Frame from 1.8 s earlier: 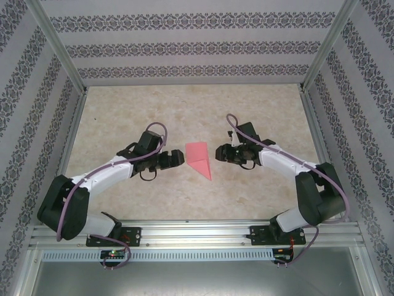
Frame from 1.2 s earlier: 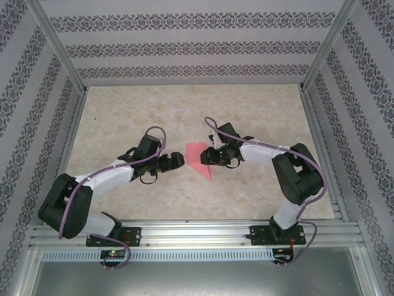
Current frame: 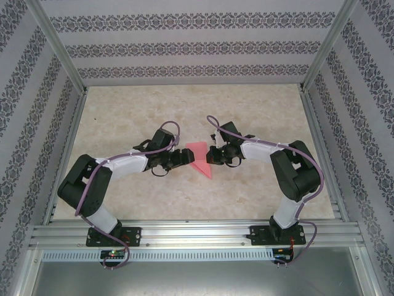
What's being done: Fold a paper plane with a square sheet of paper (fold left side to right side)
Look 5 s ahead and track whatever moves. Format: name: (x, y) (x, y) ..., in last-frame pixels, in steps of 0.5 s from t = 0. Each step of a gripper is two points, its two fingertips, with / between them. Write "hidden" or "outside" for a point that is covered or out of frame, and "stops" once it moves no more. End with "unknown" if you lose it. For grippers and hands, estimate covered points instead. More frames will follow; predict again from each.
robot's left gripper: (180, 165)/(193, 160) (185, 166)/(197, 161) (189, 164)/(199, 160) (191, 164)/(198, 161) (196, 164)/(197, 163) (196, 163)/(198, 163) (197, 163)/(199, 162) (198, 161)/(199, 161) stops
robot's right gripper: (207, 162)/(207, 162) (207, 162)/(207, 162) (207, 162)/(207, 162) (207, 162)/(207, 162) (207, 161)/(211, 161) (205, 173)/(212, 171) (200, 178)/(207, 173) (201, 178)/(207, 173) (202, 177)/(208, 173) (204, 173)/(215, 167) (209, 166)/(225, 159)

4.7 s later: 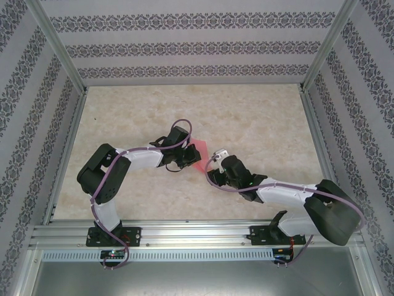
robot's left gripper: (199, 160)/(200, 159) (199, 160)/(200, 159) (198, 161)/(199, 160) (198, 161)/(199, 160) (199, 160)/(199, 160) (198, 161)/(199, 160) (198, 161)/(199, 160) (197, 159)/(202, 156) (183, 148)/(196, 142) (170, 158)/(183, 153) (185, 164)/(192, 161)
robot's right gripper: (207, 172)/(219, 166) (213, 163)/(231, 157) (205, 179)/(221, 168) (198, 173)/(209, 165) (199, 174)/(208, 166) (201, 173)/(208, 167) (203, 171)/(208, 167) (204, 171)/(206, 169) stops

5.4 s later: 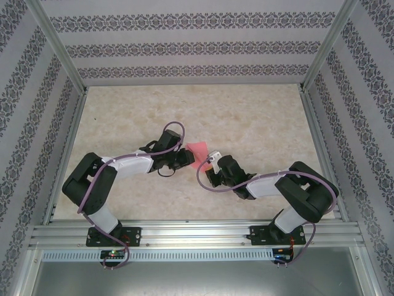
robot's right gripper: (207, 171)/(208, 170) (206, 171)/(207, 171) (206, 172)/(207, 171) (205, 172)/(210, 169) (203, 148)/(210, 147) (201, 152)/(206, 154) (201, 154)/(205, 156) (201, 155)/(203, 155) (202, 155)/(202, 155) (203, 155)/(207, 156) (203, 171)/(210, 170)

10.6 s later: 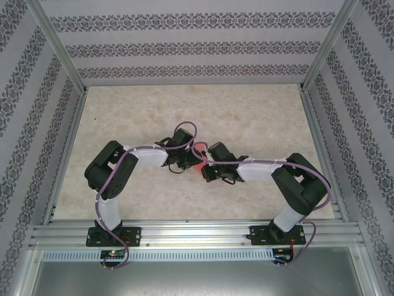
robot's right gripper: (203, 173)/(205, 173) (202, 173)/(205, 172) (206, 170)/(212, 168) (211, 156)/(219, 156) (204, 156)/(209, 157) (203, 156)/(206, 157) (204, 156)/(204, 156) stops

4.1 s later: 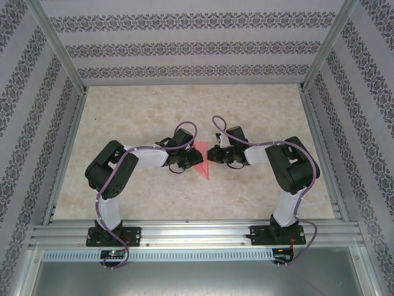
robot's left gripper: (197, 163)/(201, 161) (197, 163)/(201, 161) (196, 157)/(202, 154) (197, 151)/(202, 149) (200, 156)/(204, 154) (200, 158)/(204, 156) stops
robot's right gripper: (206, 157)/(206, 157) (207, 157)/(207, 157) (207, 158)/(207, 158) (207, 158)/(207, 158) (207, 158)/(207, 158) (207, 158)/(207, 158) (206, 158)/(207, 158) (208, 155)/(211, 156) (216, 147)/(222, 147) (207, 168)/(211, 168) (201, 171)/(205, 171)

